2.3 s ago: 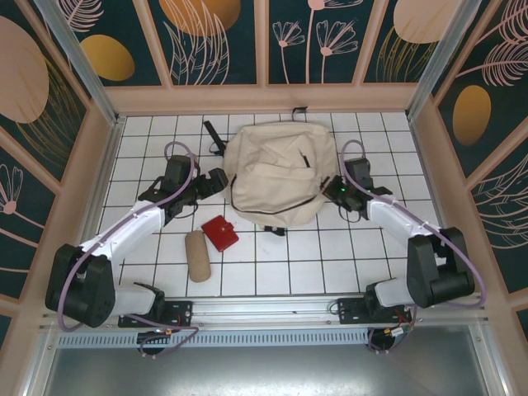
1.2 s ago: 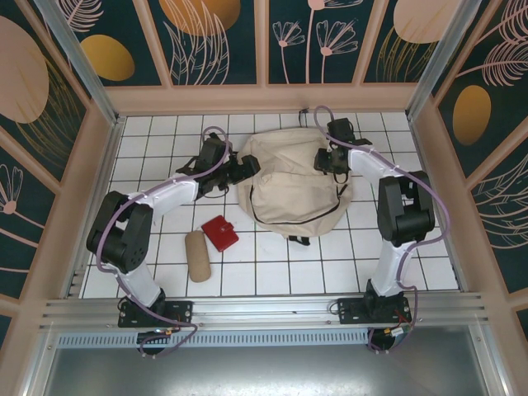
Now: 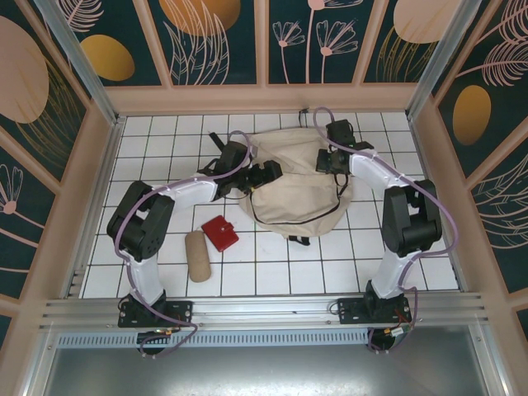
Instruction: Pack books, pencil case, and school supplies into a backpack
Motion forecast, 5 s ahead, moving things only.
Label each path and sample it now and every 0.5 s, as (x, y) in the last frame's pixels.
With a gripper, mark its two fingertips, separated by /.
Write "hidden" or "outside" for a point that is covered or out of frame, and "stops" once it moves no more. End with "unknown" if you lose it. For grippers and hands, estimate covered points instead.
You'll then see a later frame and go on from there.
robot's left gripper: (258, 177)/(278, 169) (256, 182)/(275, 173) (255, 171)/(273, 164) (271, 157)/(284, 154) (277, 161)/(285, 160) (283, 165)/(285, 164) (272, 159)/(272, 158) (245, 163)/(245, 163) (233, 164)/(241, 161) (184, 164)/(210, 150) (166, 214)/(192, 202)
robot's right gripper: (327, 165)/(327, 165) (288, 168)/(288, 168) (308, 162)/(322, 165) (317, 169)/(331, 174) (314, 175)/(326, 180) (310, 181)/(322, 186) (313, 188)/(323, 192) (314, 190)/(324, 195) (315, 187)/(326, 192) (300, 164)/(319, 167) (264, 179)/(287, 177)

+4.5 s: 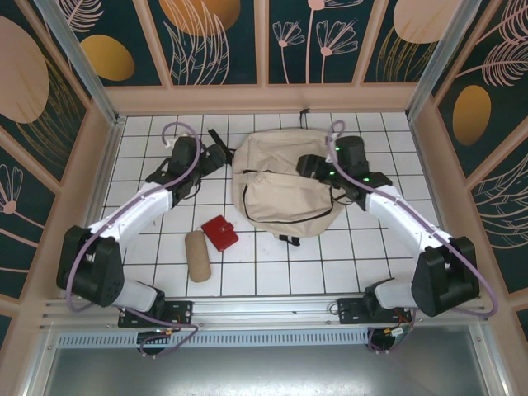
tan pencil case: (198, 257) (198, 257) (198, 257) (198, 255) (202, 235) (218, 189) (230, 184) (250, 181) (296, 171) (324, 167) (322, 172)
robot's left gripper: (185, 163)/(210, 149) (166, 213)/(192, 201) (175, 237)/(200, 230) (180, 243)/(198, 238) (182, 222)/(198, 217) (198, 174)/(213, 168) (217, 170)/(231, 165) (214, 171)/(237, 162) (215, 160)/(243, 158) (253, 155)/(270, 155) (258, 166)/(277, 167)
robot's right gripper: (301, 164)/(320, 167) (264, 179)/(287, 177) (262, 172)/(285, 170) (263, 172)/(285, 171) (257, 173)/(277, 172) (237, 198)/(252, 192) (233, 199)/(243, 195) (236, 193)/(241, 192) (300, 178)/(307, 180) (317, 175)/(324, 177) (315, 180)/(322, 183)

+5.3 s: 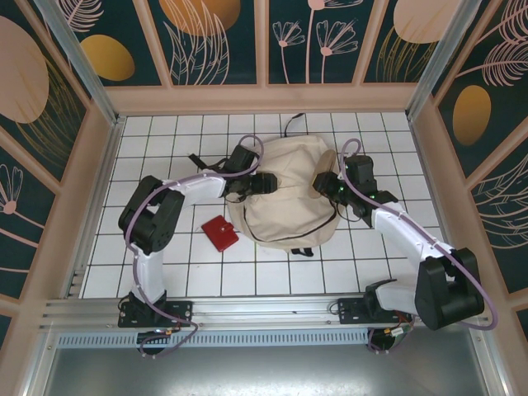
tan pencil case: (323, 174) (325, 177) (324, 179) (319, 183) (314, 187) (299, 194) (284, 201) (271, 206) (273, 208) (277, 211) (277, 212)
robot's left gripper: (251, 183)/(270, 182) (248, 174)/(267, 169) (259, 173)/(277, 166) (266, 171)/(275, 168) (269, 165)/(270, 165) (268, 163)/(268, 163) (268, 159)/(268, 159) (268, 158)/(268, 158) (260, 158)/(271, 154) (260, 167)/(269, 166) (270, 166)/(270, 166)
robot's right gripper: (316, 182)/(323, 184) (318, 185)/(324, 188) (317, 186)/(323, 189) (314, 186)/(320, 189) (310, 194)/(316, 196) (284, 219)/(289, 220) (278, 219)/(282, 221) (271, 214)/(275, 216) (272, 215)/(276, 217) (279, 219)/(283, 221) (279, 220)/(283, 221)

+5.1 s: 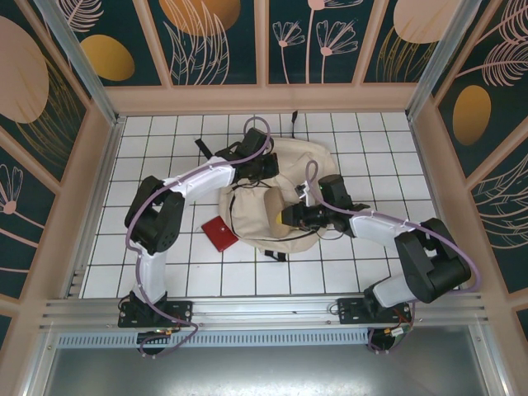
tan pencil case: (276, 212) (274, 213) (280, 201) (280, 205) (290, 184) (289, 181) hidden hidden hidden hidden hidden
robot's left gripper: (270, 165)/(271, 165) (269, 160)/(270, 160) (269, 159)/(270, 159) (269, 159)/(270, 159) (270, 159)/(270, 159) (268, 161)/(268, 161) (268, 162)/(269, 162) (269, 162)/(269, 162) (266, 162)/(269, 161) (218, 162)/(237, 152) (192, 201)/(213, 191)
robot's right gripper: (278, 220)/(282, 222) (275, 221)/(279, 222) (281, 209)/(285, 210) (282, 212)/(285, 214) (290, 190)/(293, 194) (287, 186)/(297, 194) (292, 200)/(298, 205) (277, 188)/(279, 190) (280, 185)/(286, 188) (278, 191)/(290, 197) (268, 179)/(278, 186)

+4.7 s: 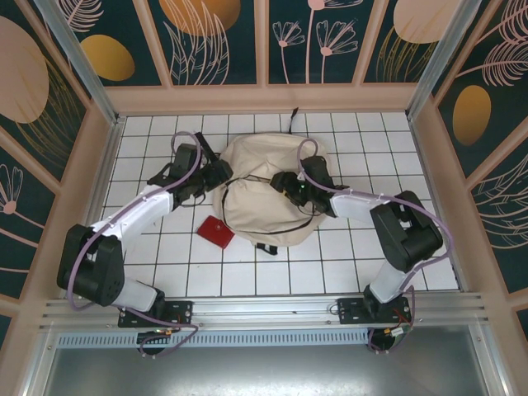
beige backpack: (271, 189) (270, 186) (269, 184) (268, 183) (268, 183) (268, 183) (268, 183) (268, 183) (269, 184) (275, 187) (282, 190)
robot's left gripper: (202, 178)/(222, 167) (190, 204)/(211, 194) (189, 210)/(211, 199) (190, 210)/(211, 199) (191, 211)/(212, 199) (191, 209)/(212, 197) (189, 208)/(210, 196) (189, 211)/(210, 198) (189, 211)/(210, 198) (189, 212)/(210, 200) (182, 227)/(201, 215)
robot's right gripper: (272, 184)/(283, 191) (269, 177)/(279, 184) (261, 166)/(268, 173) (261, 161)/(267, 170) (260, 160)/(266, 171) (283, 178)/(293, 188) (313, 212)/(324, 220) (313, 210)/(318, 215) (317, 214)/(317, 214) (341, 197)/(350, 203) (267, 193)/(277, 193)

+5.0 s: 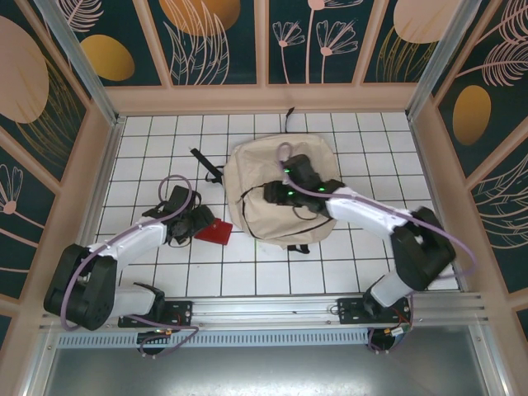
small red notebook with clasp: (214, 231) (214, 231) (214, 230) (216, 230) (217, 228) (214, 220) (211, 211) (227, 191) (248, 174) (254, 175) (259, 176)
robot's left gripper: (182, 226)/(202, 215) (187, 230)/(202, 220) (187, 234)/(203, 221) (192, 238)/(205, 225) (193, 232)/(205, 220) (195, 226)/(202, 218) (193, 214)/(193, 213) (192, 183)/(192, 183) (234, 161)/(234, 161) (241, 164)/(242, 163) (234, 159)/(247, 152)
robot's right gripper: (268, 193)/(279, 192) (219, 215)/(224, 213) (220, 220)/(226, 219) (221, 220)/(226, 219) (221, 220)/(226, 219) (220, 219)/(226, 219) (224, 216)/(232, 216) (247, 186)/(261, 186) (266, 171)/(276, 171) (262, 176)/(267, 177) (263, 179)/(264, 179)

